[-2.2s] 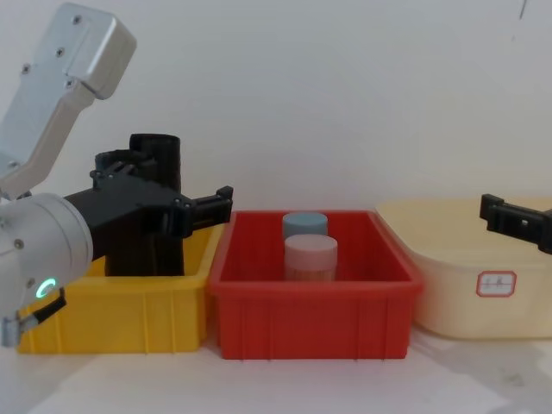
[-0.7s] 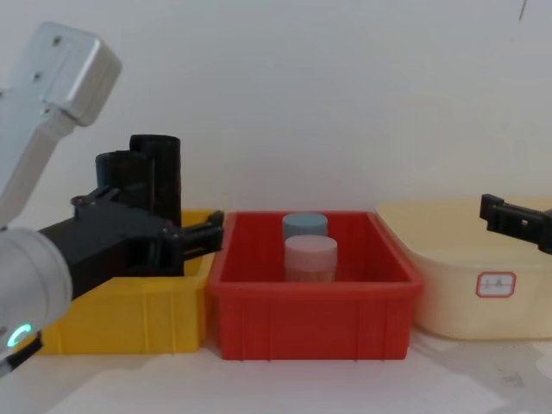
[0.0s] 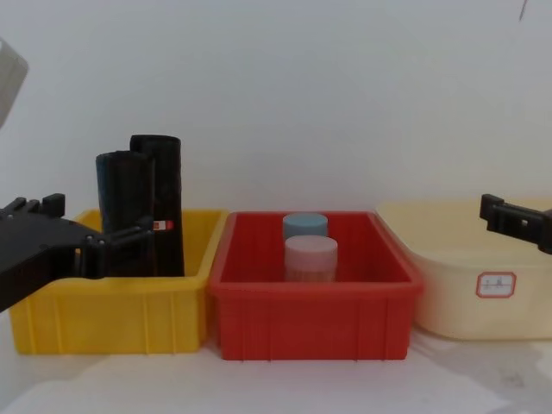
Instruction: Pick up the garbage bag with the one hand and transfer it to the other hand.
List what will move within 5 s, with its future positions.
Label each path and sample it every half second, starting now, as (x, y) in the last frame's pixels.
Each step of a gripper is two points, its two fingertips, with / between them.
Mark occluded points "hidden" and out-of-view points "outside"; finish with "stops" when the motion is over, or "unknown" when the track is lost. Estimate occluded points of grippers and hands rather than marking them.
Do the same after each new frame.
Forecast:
black garbage bag roll: (129, 235) (129, 235) (129, 235) (129, 235) (130, 234) (140, 222) (178, 167) (241, 99) (284, 104) (319, 114) (354, 122)
left gripper: (147, 235)/(55, 210) (147, 233)/(60, 208) (152, 228)/(71, 207) (158, 224)/(81, 207) (159, 217)/(97, 204) (162, 201)/(125, 192) (203, 146)/(163, 138) (269, 76)/(230, 69) (313, 77)/(273, 70) (347, 86)/(307, 79) (380, 92)/(340, 87)

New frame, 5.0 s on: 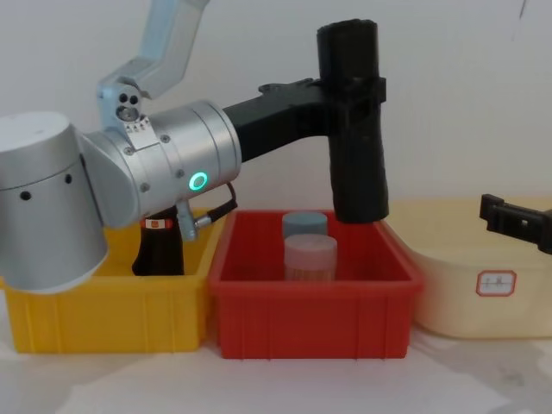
black garbage bag roll: (354, 122) (377, 127) (380, 127) (384, 128) stops
left gripper: (380, 92)/(340, 87) (405, 98)/(364, 92) (408, 99)/(367, 93) (411, 99)/(371, 93) stops
right gripper: (486, 210)/(550, 198) (486, 210)/(550, 198) (471, 209)/(540, 197) (457, 208)/(528, 196) (442, 207)/(516, 194) (417, 208)/(492, 194) (393, 208)/(469, 193) (369, 209)/(445, 192) (369, 207)/(446, 191) (368, 206)/(443, 191) (365, 206)/(439, 191)

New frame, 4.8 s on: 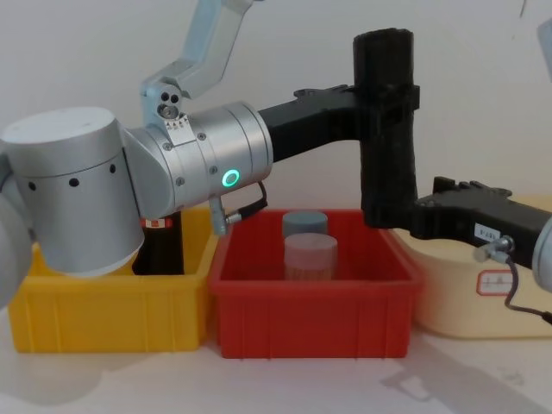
black garbage bag roll: (387, 129) (387, 129) (387, 129) (387, 129) (387, 129) (389, 128) (393, 126) (397, 124) (416, 117) (448, 107) (485, 104)
left gripper: (414, 100)/(374, 94) (414, 100)/(374, 94) (414, 100)/(374, 94) (414, 100)/(374, 94) (414, 100)/(374, 94) (416, 100)/(372, 94) (420, 101)/(368, 93) (424, 102)/(364, 92) (431, 104)/(358, 91) stops
right gripper: (367, 206)/(441, 191) (362, 205)/(435, 191) (358, 206)/(431, 192) (355, 211)/(428, 196) (355, 208)/(425, 194) (359, 203)/(420, 192) (365, 199)/(412, 189) (372, 195)/(405, 187) (389, 187)/(422, 180) (419, 175)/(452, 169) (456, 171)/(490, 165)

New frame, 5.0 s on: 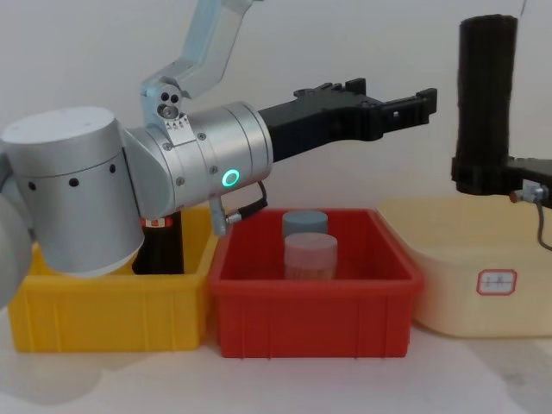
black garbage bag roll: (485, 104) (524, 113) (534, 175) (544, 237) (476, 271) stops
left gripper: (431, 104)/(358, 91) (431, 104)/(358, 91) (411, 107)/(337, 92) (392, 109)/(317, 93) (323, 117)/(245, 100) (263, 126)/(180, 108) (224, 133)/(135, 116) (216, 134)/(126, 117) (209, 135)/(117, 118) (203, 136)/(110, 119) (203, 136)/(110, 119)
right gripper: (456, 171)/(490, 165) (497, 173)/(531, 168) (504, 160)/(542, 157) (511, 148)/(550, 146) (497, 92)/(550, 94) (459, 93)/(539, 95) (400, 150)/(477, 142) (362, 183)/(437, 166) (324, 216)/(397, 191) (292, 244)/(363, 213) (283, 250)/(349, 224)

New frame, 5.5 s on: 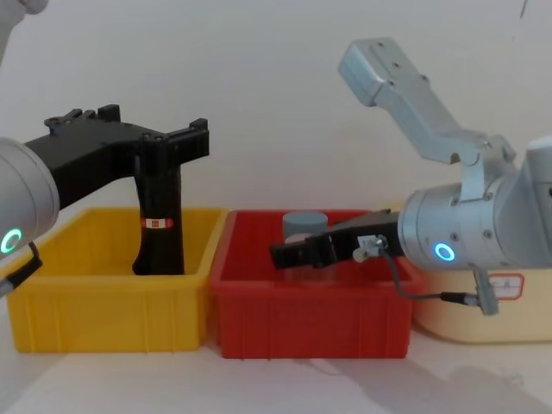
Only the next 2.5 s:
toothpick jar with pink lid: (310, 276) (315, 275) (333, 235) (372, 175) (428, 135) (451, 189)
right gripper: (274, 256)/(336, 235) (283, 259)/(328, 241) (301, 213)/(346, 199) (342, 148)/(387, 139) (398, 113)/(443, 104) (435, 124)/(486, 119)

